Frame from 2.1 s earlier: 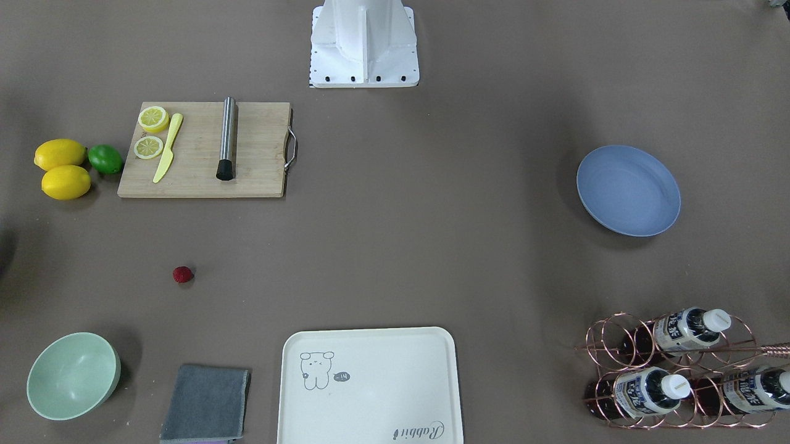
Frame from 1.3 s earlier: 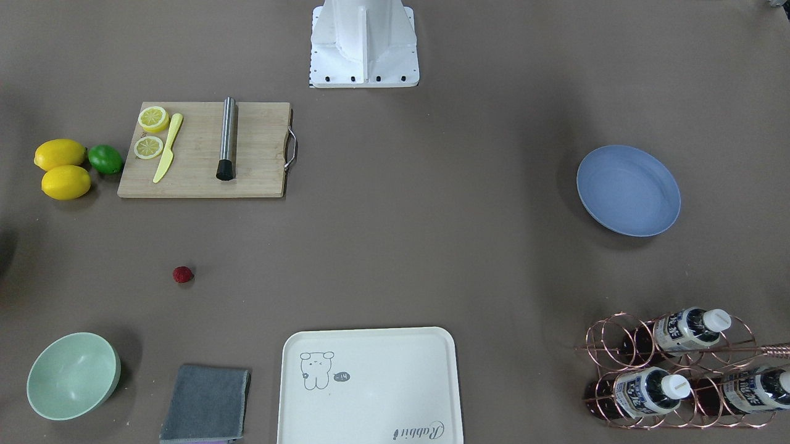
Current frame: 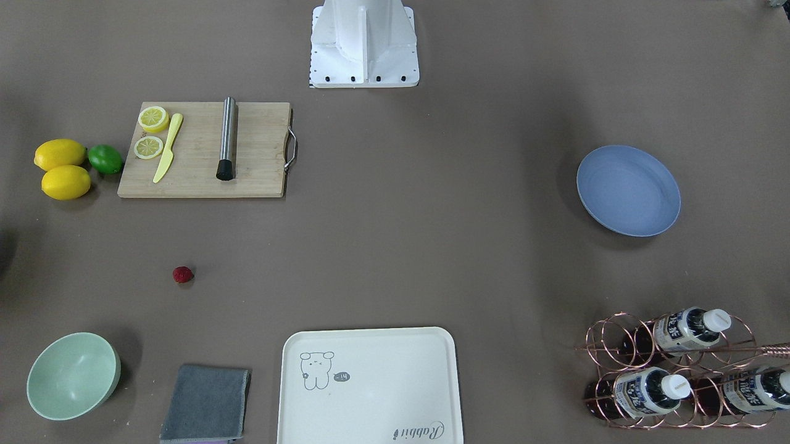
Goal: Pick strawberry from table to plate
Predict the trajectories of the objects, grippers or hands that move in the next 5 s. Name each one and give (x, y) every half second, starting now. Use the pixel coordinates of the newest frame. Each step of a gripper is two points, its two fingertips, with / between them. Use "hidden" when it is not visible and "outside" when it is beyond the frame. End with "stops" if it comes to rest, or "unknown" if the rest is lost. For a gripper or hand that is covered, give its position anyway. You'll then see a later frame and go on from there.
robot's left gripper: outside outside outside outside outside outside outside outside outside outside outside/(784, 201)

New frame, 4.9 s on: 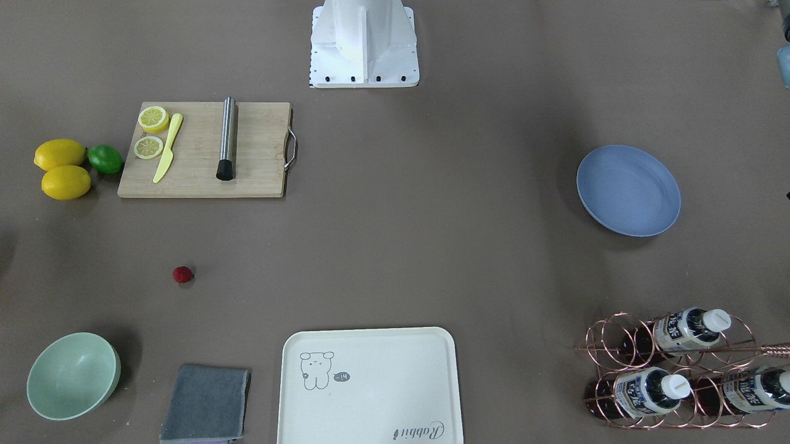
blue round plate: (628, 190) (628, 190) (628, 190) (628, 192) (627, 201) (618, 196) (601, 181) (554, 206) (488, 202) (418, 188) (365, 177)
robot's left gripper: outside (784, 213)/(743, 206) (716, 218)/(682, 211) (698, 218)/(665, 210) (680, 212)/(668, 209) (667, 203)/(666, 203) (648, 189)/(647, 189) (611, 216)/(610, 216) (529, 204)/(528, 203) (457, 186)/(456, 186) (419, 171)/(418, 171)
robot's right gripper: outside (29, 217)/outside (60, 229)/(4, 236) (63, 231)/(8, 236) (63, 230)/(9, 236) (64, 230)/(9, 236) (66, 232)/(11, 238) (86, 236)/(31, 240) (135, 238)/(82, 243) (161, 249)/(110, 254) (170, 257)/(122, 262)

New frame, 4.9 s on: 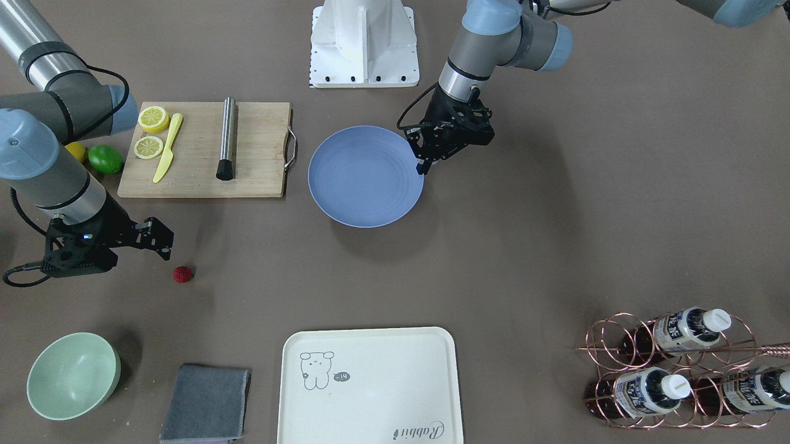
small red strawberry: (183, 274) (183, 274) (183, 274) (183, 274) (183, 274) (180, 275) (183, 275) (188, 274) (237, 249) (286, 223) (325, 197)
robot's left gripper: (422, 173)/(421, 173) (417, 172)/(416, 172) (416, 171)/(410, 170) (437, 173)/(399, 170) (440, 176)/(401, 174) (444, 180)/(404, 178) (469, 198)/(428, 197) (511, 217)/(467, 214) (540, 222)/(497, 219) (600, 225)/(554, 218) (674, 227)/(628, 216)
robot's right gripper: (167, 257)/(118, 263) (188, 255)/(140, 260) (198, 258)/(150, 263) (202, 265)/(155, 269) (203, 273)/(157, 277) (191, 278)/(170, 279) (189, 283)/(172, 285) (201, 277)/(183, 279) (236, 256)/(218, 258) (292, 231)/(274, 231) (339, 201)/(323, 201)

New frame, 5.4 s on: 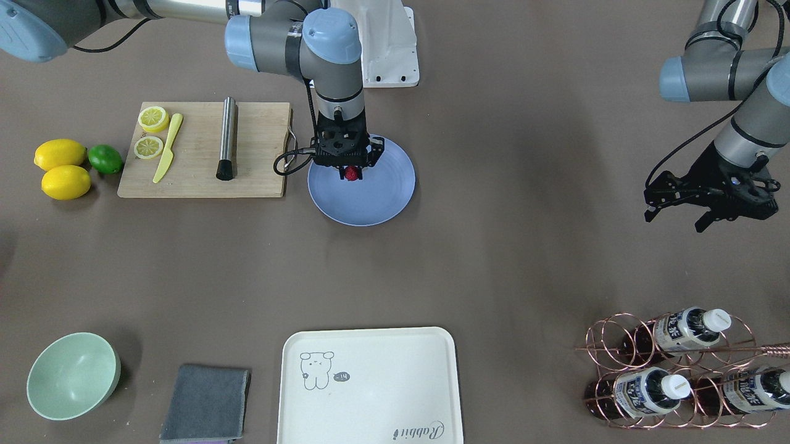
small red strawberry: (351, 173) (357, 174) (363, 176) (370, 177) stops
robot's left gripper: (695, 229)/(648, 219) (707, 231)/(659, 222) (711, 229)/(664, 221) (716, 227)/(669, 219) (753, 218)/(704, 209) outside/(755, 198) outside outside outside outside outside
robot's right gripper: (359, 179)/(344, 179) (364, 173)/(350, 173) (372, 182)/(357, 182) (380, 174)/(348, 175) (323, 175)/(277, 172) (164, 188)/(108, 190) (23, 180)/outside outside outside outside outside

